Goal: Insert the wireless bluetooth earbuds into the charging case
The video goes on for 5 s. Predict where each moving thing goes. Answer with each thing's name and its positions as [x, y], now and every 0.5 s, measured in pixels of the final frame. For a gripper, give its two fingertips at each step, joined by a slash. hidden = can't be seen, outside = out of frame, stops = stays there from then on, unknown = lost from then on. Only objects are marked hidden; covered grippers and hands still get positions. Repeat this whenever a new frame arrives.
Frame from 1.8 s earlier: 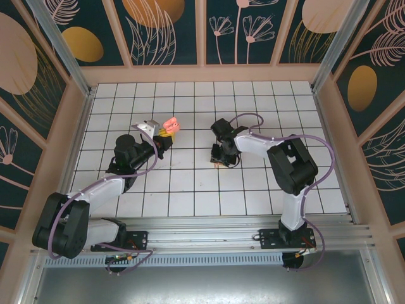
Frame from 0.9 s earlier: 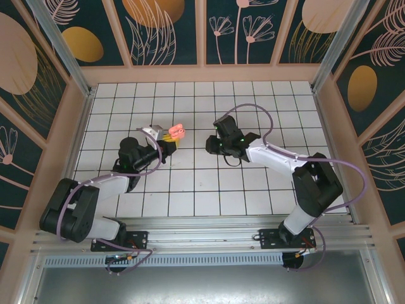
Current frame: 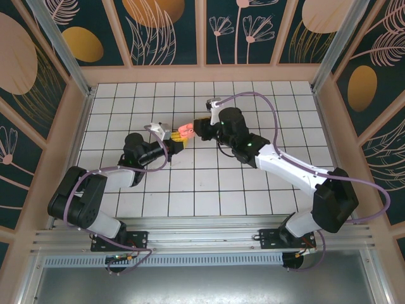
robot's right gripper: [195, 121]/[199, 120] [185, 125]/[190, 123] [183, 125]/[187, 123] [182, 124]/[186, 123] [181, 124]/[185, 122] [180, 127]/[184, 125] [178, 130]/[186, 126] [185, 124]/[195, 119] [194, 125]/[203, 120] [187, 133]/[198, 128] [189, 132]/[200, 128]

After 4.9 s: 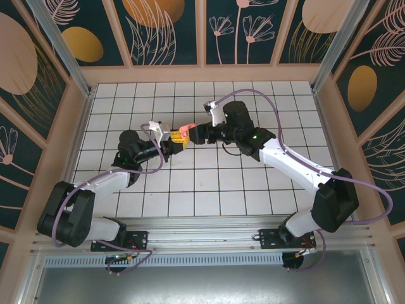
pink charging case: [187, 132] [188, 133] [188, 134] [190, 133] [195, 133] [202, 138] stops
robot's left gripper: [187, 136]/[188, 139] [187, 136]/[189, 139] [188, 136]/[189, 139] [188, 135]/[189, 138] [192, 138]/[193, 138] [199, 139]/[201, 138] [203, 144]/[205, 143] [199, 144]/[205, 141] [179, 134]/[191, 132] [112, 135]/[135, 129] [100, 152]/[122, 145]
robot's right gripper: [189, 133]/[200, 128] [191, 131]/[200, 126] [188, 130]/[194, 126] [201, 125]/[207, 122] [229, 137]/[238, 141] [230, 141]/[239, 146] [230, 142]/[239, 146] [231, 139]/[242, 145] [235, 135]/[251, 143] [272, 134]/[290, 144] [279, 143]/[299, 150]

